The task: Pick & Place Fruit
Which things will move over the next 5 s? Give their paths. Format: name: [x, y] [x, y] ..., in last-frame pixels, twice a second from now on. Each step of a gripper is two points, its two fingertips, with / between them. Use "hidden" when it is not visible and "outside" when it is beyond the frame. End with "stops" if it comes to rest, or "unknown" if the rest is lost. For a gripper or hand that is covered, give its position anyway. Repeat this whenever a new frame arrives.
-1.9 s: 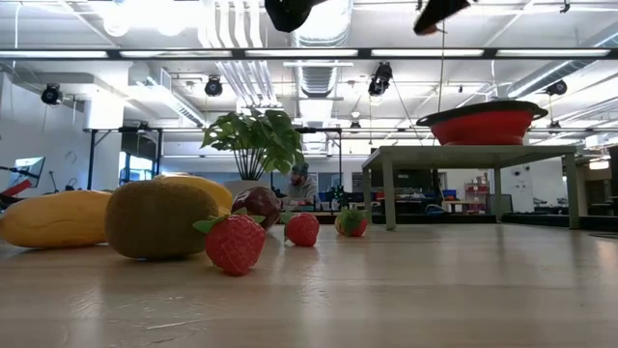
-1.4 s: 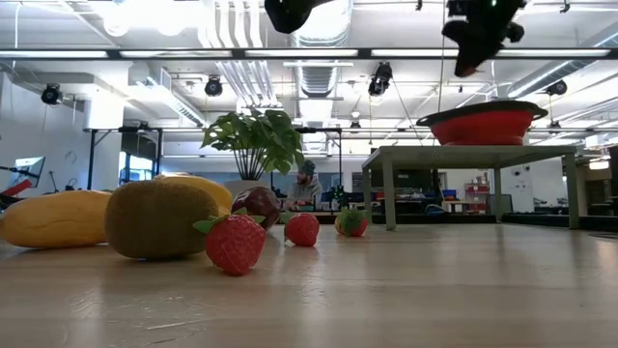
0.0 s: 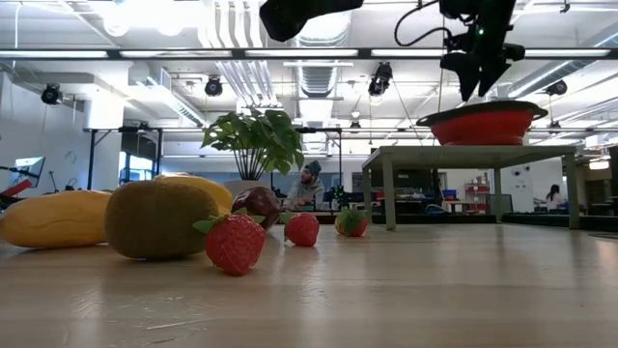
red strawberry: [234, 243] [234, 243] [234, 243] [234, 243] [234, 243] [234, 243] [231, 243] [258, 239] [276, 196] [303, 136] [370, 59]
robot's left gripper: [355, 4]/outside [341, 29]/outside [303, 42]/outside [286, 77]/[238, 43] [273, 128]/[214, 118] [255, 220]/[182, 243] [254, 245]/[185, 277] [257, 238]/[234, 254] [265, 209]/[255, 217] [281, 149]/[276, 150] [365, 64]/[370, 55]
robot's right gripper: [464, 101]/[478, 97] [444, 80]/[456, 82] [432, 62]/[439, 65] [431, 62]/[439, 65] [428, 61]/[437, 64] [428, 60]/[436, 64] [427, 60]/[436, 64] [427, 60]/[435, 64] [423, 51]/[427, 60] [441, 10]/[424, 30] outside

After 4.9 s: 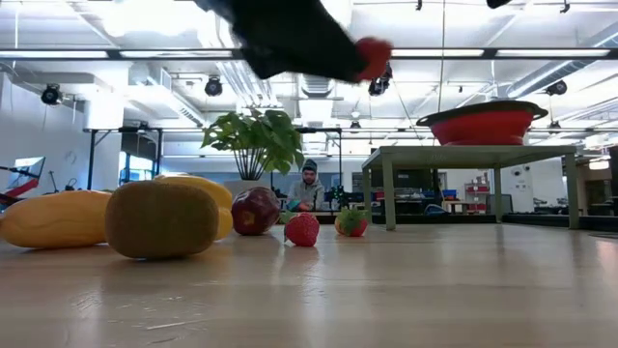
red strawberry: [370, 59] hidden hidden hidden hidden hidden [446, 24] [462, 37] hidden hidden hidden
robot's left gripper: [352, 76]/[356, 68] outside outside outside outside [406, 9]/outside [403, 14]/outside [403, 14]/outside [396, 33]/[410, 8] [371, 79]/[379, 64] [320, 135]/[309, 134]
robot's right gripper: outside outside outside outside outside outside [440, 20]/[445, 27] [458, 57]/[468, 57] [468, 98]/[478, 95] [463, 102]/[474, 100] [445, 83]/[454, 85]

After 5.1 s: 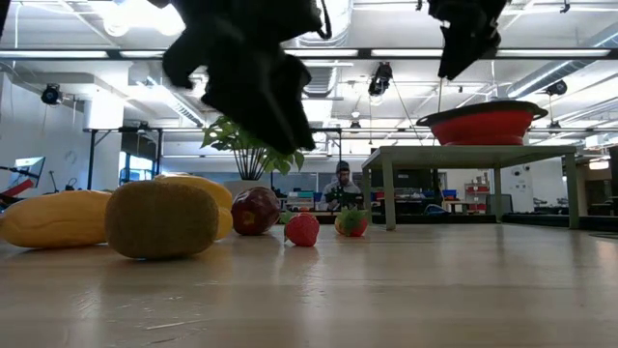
red strawberry: [301, 229] [301, 229] [300, 229] [297, 225] [306, 192] [337, 125] hidden hidden hidden hidden hidden
robot's left gripper: [305, 146]/[286, 149] [300, 201]/[270, 219] [309, 224]/[277, 243] [306, 231]/[286, 243] [312, 194]/[300, 200] [333, 136]/[328, 150] [386, 13]/[393, 25] outside outside outside outside
robot's right gripper: [441, 78]/[449, 81] [434, 72]/[440, 75] [432, 71]/[440, 75] [433, 73]/[440, 76] [439, 46]/[439, 54] outside/[446, 12] outside/[431, 34] outside outside outside [425, 9]/[427, 22]

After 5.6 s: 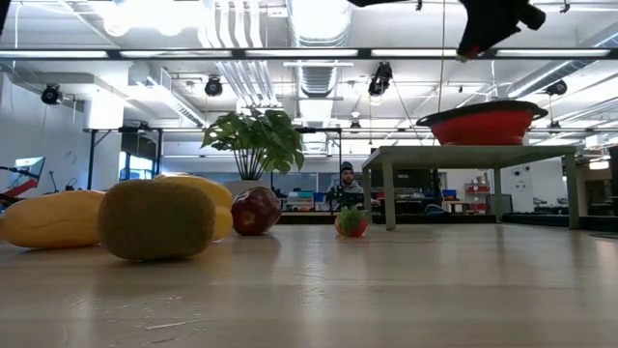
red strawberry: [469, 50] [475, 88] hidden hidden hidden hidden hidden hidden hidden hidden hidden
red strawberry: [352, 222] [352, 222] [352, 222] [352, 222] [352, 222] [354, 222] [356, 222] [361, 223] [378, 192] [403, 123] [426, 17]
robot's left gripper: outside [390, 9]/[415, 12] [388, 20]/[410, 26] [354, 116]/[369, 125] [345, 159]/[361, 157] [347, 213]/[365, 220] [352, 225]/[369, 234] [357, 227]/[366, 231] [365, 216]/[375, 219] [405, 126]/[415, 110] [429, 9]/outside
robot's right gripper: [460, 56]/[470, 57] [470, 96]/[480, 95] [469, 111]/[481, 108] [461, 93]/[475, 91] [447, 81]/[456, 81] [446, 80]/[457, 80] [447, 79]/[457, 80] [448, 79]/[456, 79] [446, 68]/[449, 71] [500, 11]/[486, 28] outside

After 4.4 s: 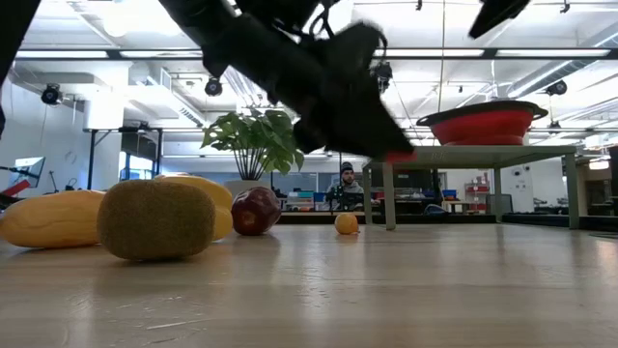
red strawberry: [397, 150] [426, 17] hidden hidden hidden hidden hidden [464, 2] [475, 37] [485, 72] [495, 97]
robot's left gripper: [392, 155]/[403, 146] [427, 32]/outside outside outside outside outside outside outside outside outside [432, 14]/outside
robot's right gripper: [481, 26]/[473, 39] outside outside outside outside outside outside [459, 6]/[464, 8] [481, 42]/[490, 42] [480, 81]/[489, 79] [492, 106]/[502, 102]

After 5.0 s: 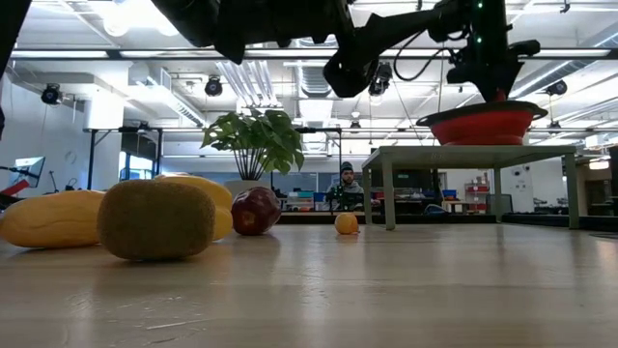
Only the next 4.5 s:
small orange fruit: [347, 223] [347, 223] [347, 223] [347, 223] [347, 223] [347, 223] [348, 222] [353, 220] [401, 112] [420, 30]
robot's left gripper: [432, 14]/outside [427, 31]/outside [362, 150]/[372, 152] [335, 175]/[350, 176] [331, 210]/[347, 219] [336, 221]/[352, 227] [340, 222]/[347, 225] [347, 225]/[354, 225] [400, 122]/[404, 104] [420, 34]/[419, 6]
robot's right gripper: [492, 106]/[502, 102] [488, 108]/[503, 101] [478, 84]/[493, 79] [447, 31]/[457, 36] [441, 23]/[451, 28] [441, 23]/[451, 29] [443, 28]/[450, 31] [457, 66]/[458, 66] [477, 21]/[465, 28] outside/[446, 0]

